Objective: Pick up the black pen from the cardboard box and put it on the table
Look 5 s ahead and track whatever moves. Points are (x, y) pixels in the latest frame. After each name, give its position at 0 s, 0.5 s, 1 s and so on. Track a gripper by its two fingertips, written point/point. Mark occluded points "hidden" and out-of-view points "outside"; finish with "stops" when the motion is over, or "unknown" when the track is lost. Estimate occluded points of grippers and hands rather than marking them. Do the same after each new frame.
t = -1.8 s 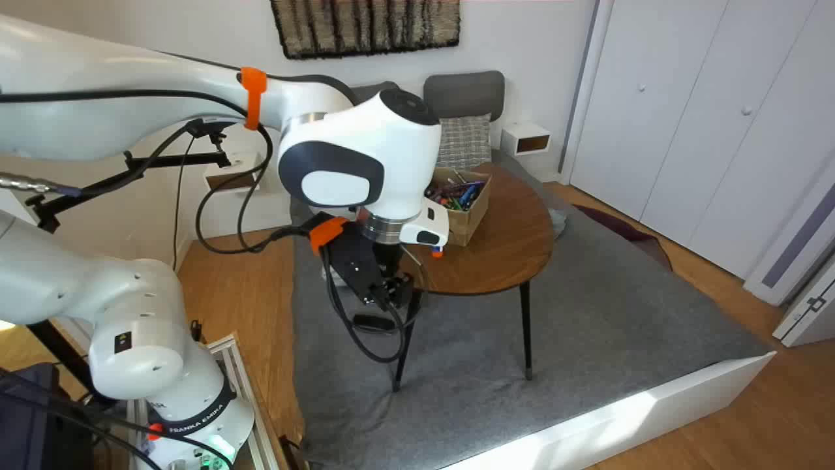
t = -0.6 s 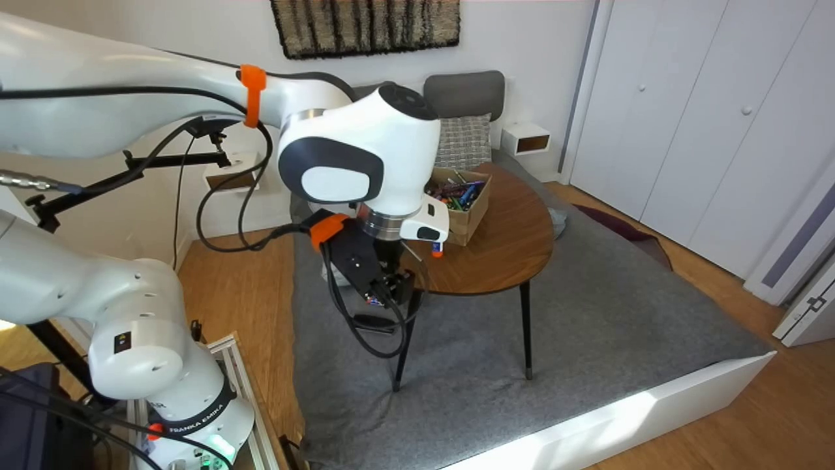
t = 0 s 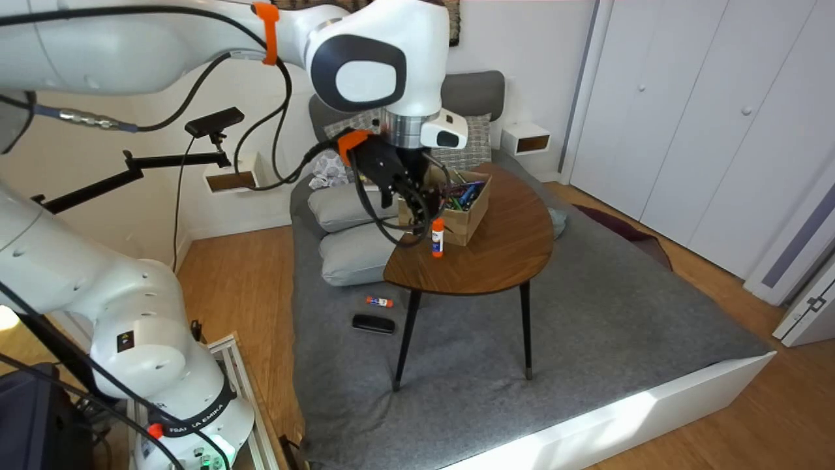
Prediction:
gripper: (418, 234)/(390, 210) (437, 195)/(411, 178) (450, 191)/(424, 178) (452, 193)/(426, 180) (452, 193)/(426, 180) (466, 191)/(439, 180) (469, 187)/(443, 178) (472, 194)/(457, 189) (477, 194)/(465, 191) stops

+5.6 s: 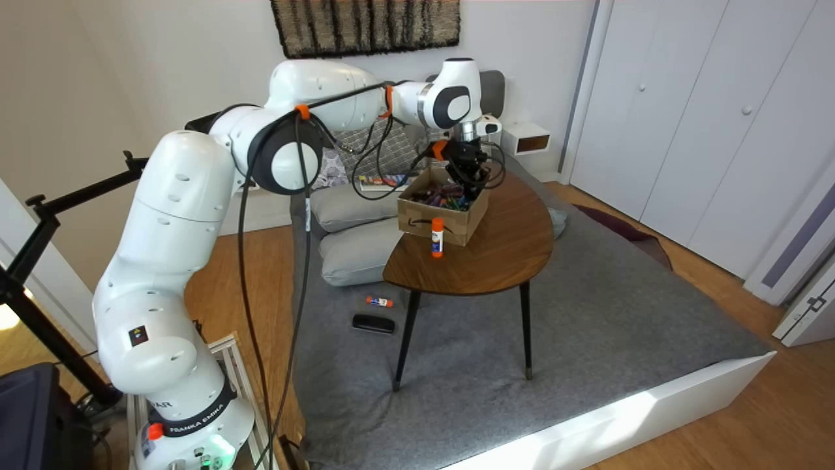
gripper: (472, 198)/(469, 197) (472, 190)/(470, 190) (474, 167)/(474, 167) (476, 173)/(471, 172) (473, 191)/(467, 190) (471, 197)/(467, 197) stops

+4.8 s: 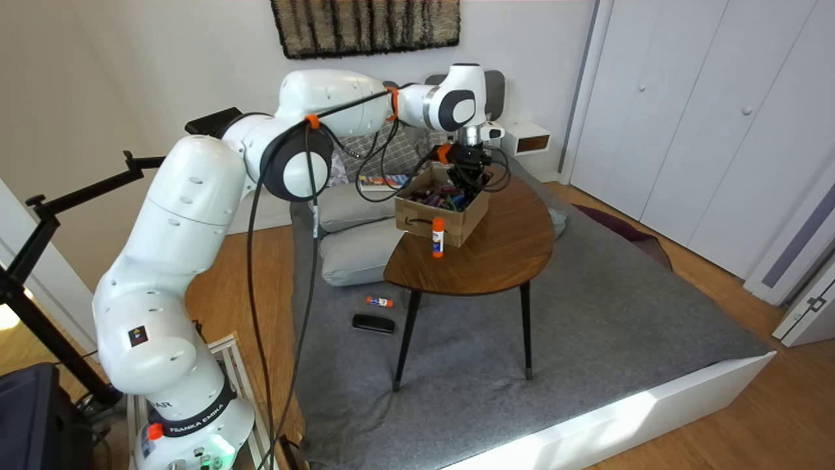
black pen: (463, 198) (465, 196) (467, 182) (474, 173) (479, 198) (476, 225) (474, 246) (474, 256) stops
gripper: (474, 203)/(469, 202) (475, 195)/(471, 194) (478, 169)/(473, 169) (486, 158)/(482, 157) (495, 184)/(490, 183) (496, 218)/(491, 216) (493, 238)/(489, 236) (493, 247)/(487, 244) (503, 240)/(483, 231) (511, 201)/(484, 192) (494, 151)/(466, 147)

